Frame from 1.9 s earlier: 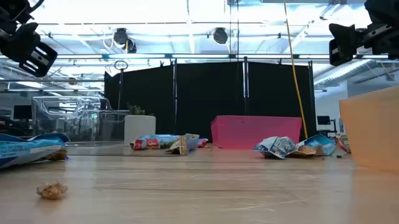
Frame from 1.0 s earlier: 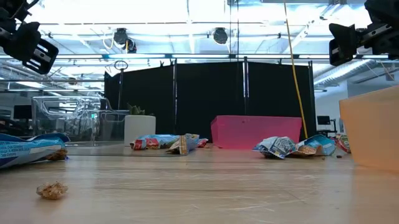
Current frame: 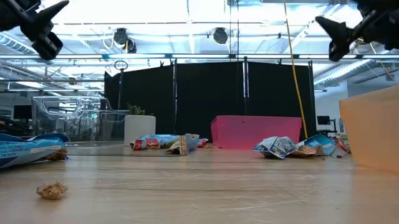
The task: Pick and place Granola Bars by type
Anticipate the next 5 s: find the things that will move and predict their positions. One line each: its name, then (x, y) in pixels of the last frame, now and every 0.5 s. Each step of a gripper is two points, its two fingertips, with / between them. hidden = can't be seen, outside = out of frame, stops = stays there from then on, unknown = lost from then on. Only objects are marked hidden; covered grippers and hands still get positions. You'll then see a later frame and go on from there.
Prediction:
robot's right gripper: outside/(314, 23) outside/(316, 13) outside/(307, 20) outside outside (326, 11)/(308, 19) (348, 39)/(327, 43) (374, 90)/(347, 91) (371, 99)/(346, 98) (365, 114)/(340, 112) (372, 128)/(345, 126)

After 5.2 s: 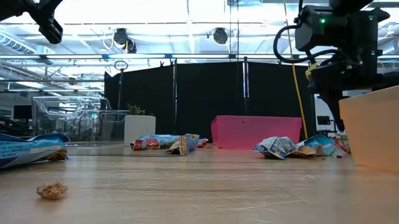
red and white granola bar: (360, 145) (360, 145) (359, 146) (361, 144) hidden (361, 69) (329, 35) (299, 14) (275, 45) (250, 75) hidden
robot's right gripper: (370, 131)/(343, 129) (374, 142)/(347, 139) (373, 147)/(352, 145) (364, 144)/(364, 144) (375, 123)/(375, 123) (358, 62)/(358, 62) (324, 12)/(324, 12) (285, 18)/(285, 18) (253, 56)/(253, 56) (237, 81)/(237, 81) (238, 104)/(238, 104)

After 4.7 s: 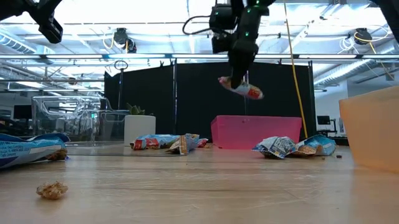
robot's right gripper: (234, 89)/(234, 89) (243, 115)/(243, 115) (245, 131)/(245, 131) (243, 134)/(242, 134) (247, 133)/(245, 133) (242, 102)/(242, 103) (238, 52)/(240, 56) (239, 30)/(241, 38) (240, 27)/(241, 35) (236, 26)/(238, 34) (223, 16)/(226, 26)

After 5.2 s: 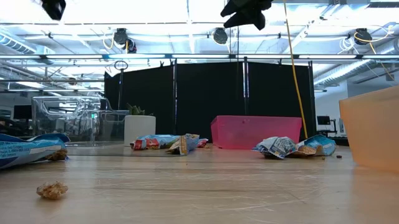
blue and red granola bar: (156, 142) (156, 142) (156, 142) (156, 142) (156, 142) (156, 142) (156, 142) (156, 142) (157, 141) (158, 140) (157, 132)
robot's left gripper: outside outside (133, 11)/outside (149, 49)/(160, 40) (144, 87)/(161, 82) (145, 114)/(162, 113) (143, 132)/(163, 133) (145, 147)/(163, 151) (147, 149)/(164, 152) (150, 151)/(159, 153) (153, 145)/(154, 145)
robot's right gripper: (222, 15)/(225, 25) (221, 12)/(223, 22) (221, 12)/(223, 22) (220, 11)/(222, 20) (220, 11)/(222, 20) (220, 10)/(222, 20) (219, 10)/(221, 19) stops

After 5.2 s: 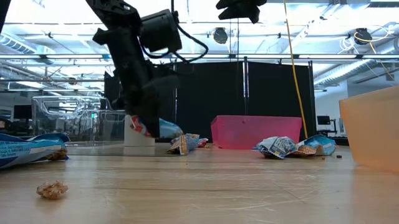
blue and red granola bar: (156, 128) (161, 95) (172, 64) (183, 32) (189, 6) hidden (191, 0) (191, 0) (191, 0) (192, 0) (195, 1)
robot's left gripper: (157, 135)/(157, 135) (163, 100)/(164, 100) (173, 63)/(173, 62) (192, 32)/(192, 32) outside outside outside outside outside outside outside
robot's right gripper: (218, 7)/(220, 17) (216, 5)/(218, 14) outside/(211, 0) outside outside outside outside outside outside stops

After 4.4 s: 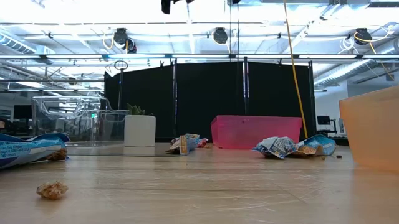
blue and red granola bar: (191, 0) (195, 1) (199, 1) (216, 8) (237, 30) (248, 54) (249, 75) (249, 94) (249, 111) (247, 126) hidden
robot's right gripper: outside outside outside outside (232, 25)/(232, 25) (238, 50)/(238, 50) (242, 74)/(242, 74) (240, 87)/(240, 87) (243, 114)/(243, 114) (247, 131)/(247, 130) (243, 140)/(243, 140)

